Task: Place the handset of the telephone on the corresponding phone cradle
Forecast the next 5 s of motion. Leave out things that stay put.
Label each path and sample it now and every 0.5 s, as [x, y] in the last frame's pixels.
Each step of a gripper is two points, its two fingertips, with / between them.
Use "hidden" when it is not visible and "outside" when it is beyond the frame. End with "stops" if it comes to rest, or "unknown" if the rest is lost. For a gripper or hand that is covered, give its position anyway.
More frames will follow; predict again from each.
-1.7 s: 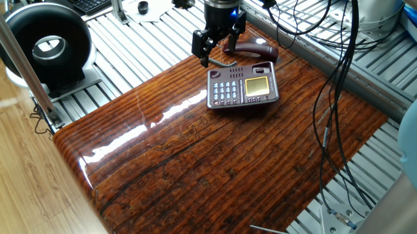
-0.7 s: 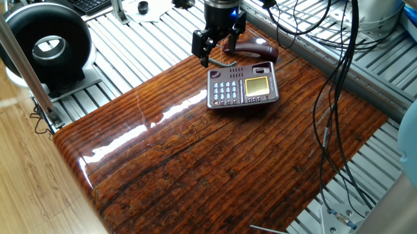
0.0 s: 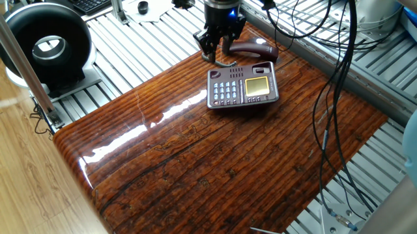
gripper: [219, 56]/[220, 56] [219, 56]/[220, 56] [218, 60]/[218, 59] [215, 61]/[215, 61] [221, 62]/[221, 62] [216, 67]/[217, 67] [217, 67]/[217, 67] [225, 51]/[225, 50] [235, 42]/[236, 42] [242, 38]/[242, 38] [243, 39]/[245, 34]

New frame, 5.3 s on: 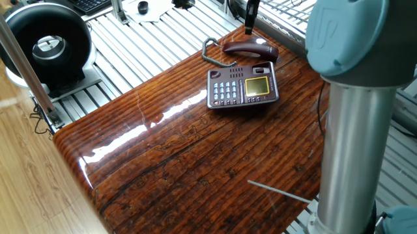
gripper: [248, 34]/[251, 24] [249, 40]/[250, 27] [253, 48]/[252, 36] [254, 45]/[254, 32] [258, 50]/[257, 37] [259, 53]/[259, 40] [261, 55]/[261, 42] [259, 54]/[259, 41] [258, 55]/[258, 43] stops

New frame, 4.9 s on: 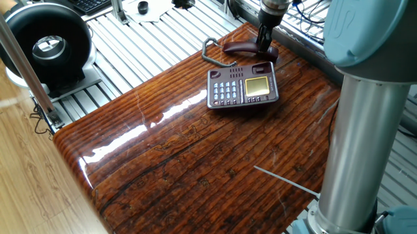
maroon telephone handset: [251, 49] [252, 49] [252, 49] [254, 45] [252, 40] [249, 39] [244, 45] [241, 50] [241, 58] [241, 63] [241, 65]
gripper: [259, 55]/[259, 44] [258, 55]/[259, 45] [258, 55]/[259, 49] [260, 52]/[261, 47] [260, 43]/[260, 38] [256, 41]/[256, 37] [251, 46]/[252, 41] [247, 53]/[248, 48] [248, 59]/[248, 55] [249, 64]/[248, 60] [248, 66]/[247, 62]

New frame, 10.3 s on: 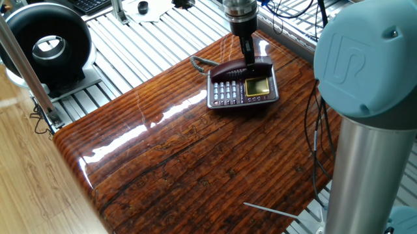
gripper: [250, 67]/[249, 61] [250, 68]/[249, 60] [250, 68]/[248, 60] [250, 68]/[248, 60] [250, 68]/[248, 60] [250, 68]/[248, 58] [250, 69]/[248, 58] [250, 69]/[248, 57] [251, 67]/[247, 54] [248, 60]/[245, 48] [232, 48]/[232, 48]

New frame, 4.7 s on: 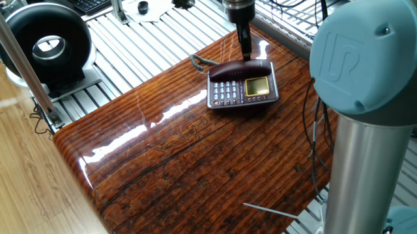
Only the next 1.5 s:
gripper: [245, 56]/[244, 50] [229, 47]/[229, 47] [211, 36]/[211, 36] [208, 30]/[209, 30]

